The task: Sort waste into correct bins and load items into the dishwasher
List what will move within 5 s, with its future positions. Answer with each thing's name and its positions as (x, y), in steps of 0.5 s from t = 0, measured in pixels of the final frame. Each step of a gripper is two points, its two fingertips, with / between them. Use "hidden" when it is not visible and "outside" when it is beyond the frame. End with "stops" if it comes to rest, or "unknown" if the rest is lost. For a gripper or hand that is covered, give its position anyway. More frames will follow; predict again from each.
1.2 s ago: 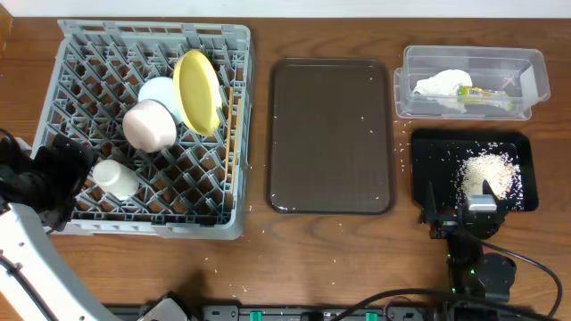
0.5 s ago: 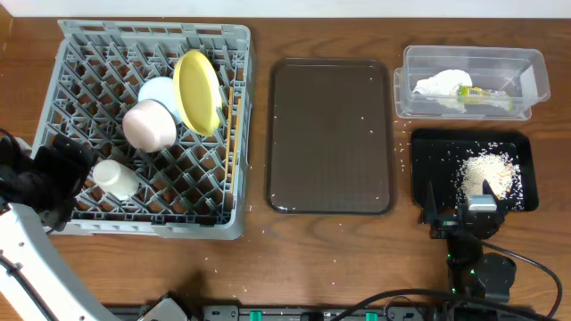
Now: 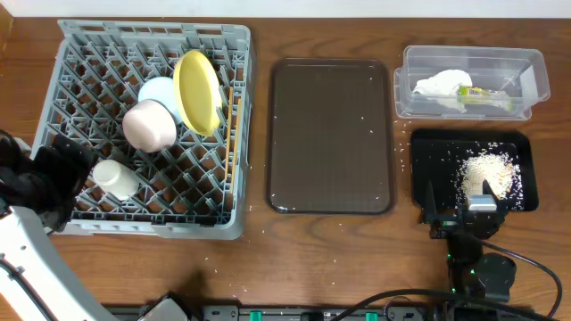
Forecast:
left gripper: (94, 152)/(75, 205) (94, 152)/(75, 205) (102, 151)/(93, 203) (135, 153)/(171, 189) (138, 168)/(194, 175) (153, 177)/(205, 181) (139, 181)/(192, 179) stops

